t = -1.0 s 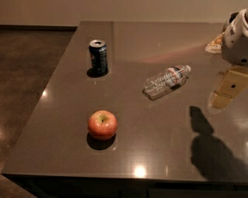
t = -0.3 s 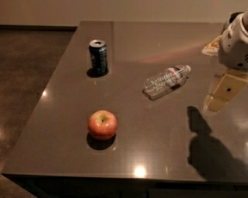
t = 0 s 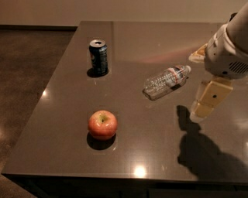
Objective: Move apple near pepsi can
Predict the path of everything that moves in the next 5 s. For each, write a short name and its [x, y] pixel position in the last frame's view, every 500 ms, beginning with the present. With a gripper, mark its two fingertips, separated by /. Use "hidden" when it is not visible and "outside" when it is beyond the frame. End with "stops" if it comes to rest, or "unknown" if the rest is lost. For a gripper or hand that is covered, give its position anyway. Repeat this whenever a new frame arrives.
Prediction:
red apple: [103, 125] [103, 125] [103, 125] [103, 125] [103, 125] [102, 125] [98, 126] [98, 110] [98, 86] [100, 77] [105, 73]
robot gripper: [195, 120]/[190, 58] [171, 132]/[162, 72] [146, 146]/[135, 84] [131, 150]/[122, 89] [117, 155]/[109, 94] [107, 147]/[104, 105] [103, 142]/[100, 111] [101, 125]/[100, 97] [101, 100]/[102, 76] [102, 90]/[104, 68] [105, 85]/[107, 65]

